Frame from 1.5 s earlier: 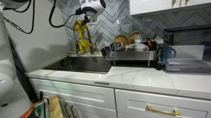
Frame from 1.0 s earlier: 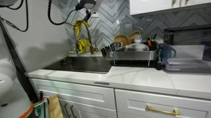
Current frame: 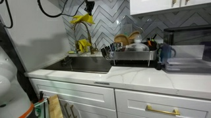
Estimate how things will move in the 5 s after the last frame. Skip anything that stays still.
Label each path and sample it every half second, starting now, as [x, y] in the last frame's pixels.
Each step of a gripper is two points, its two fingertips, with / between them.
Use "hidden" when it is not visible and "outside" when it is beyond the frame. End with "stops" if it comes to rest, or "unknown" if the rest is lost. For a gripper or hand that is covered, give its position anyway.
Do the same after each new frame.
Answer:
yellow rubber glove: [83, 19] [89, 18] [94, 16] [90, 18] [98, 21] [91, 27] [89, 29] stops
gripper: [90, 15]/[90, 15] [91, 10]/[91, 10] [90, 4]/[90, 4] [90, 4]/[90, 4] [94, 6]/[94, 6] [91, 13]/[91, 13] [88, 14]/[88, 14] [90, 14]/[90, 14] [88, 16]/[88, 16] stops

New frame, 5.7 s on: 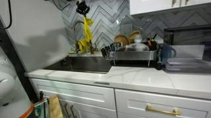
yellow rubber glove: [88, 30] [89, 30] [88, 33] [86, 34] [85, 36] [85, 37] [83, 39] [83, 41] [83, 41] [82, 41] [81, 40]
gripper: [86, 17]/[86, 17] [86, 17]/[86, 17] [85, 19]/[85, 19] [84, 22]/[84, 22] [83, 23]/[83, 23] [81, 25]/[81, 25] [79, 28]/[80, 28] [80, 31]/[80, 31] [79, 31]/[79, 31] [77, 31]/[77, 31] [76, 31]/[76, 31]

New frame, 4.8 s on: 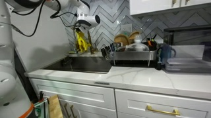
yellow rubber glove: [81, 41] [80, 41] [80, 42] [81, 42] [81, 42] [81, 42] [81, 43] [81, 44] stops
gripper: [77, 31]/[77, 31] [75, 32]/[75, 32] [74, 34]/[74, 34] [75, 33]/[75, 33] [77, 32]/[77, 32] [77, 31]/[77, 31] [75, 34]/[75, 34] [74, 35]/[75, 35] [73, 35]/[77, 35] [74, 34]/[80, 34] [76, 35]/[82, 35]

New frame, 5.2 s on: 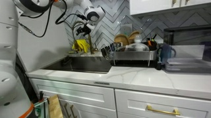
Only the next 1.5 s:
gripper: [77, 36]/[83, 36] [78, 36]/[84, 37] [80, 31]/[88, 32] [81, 22]/[90, 23]

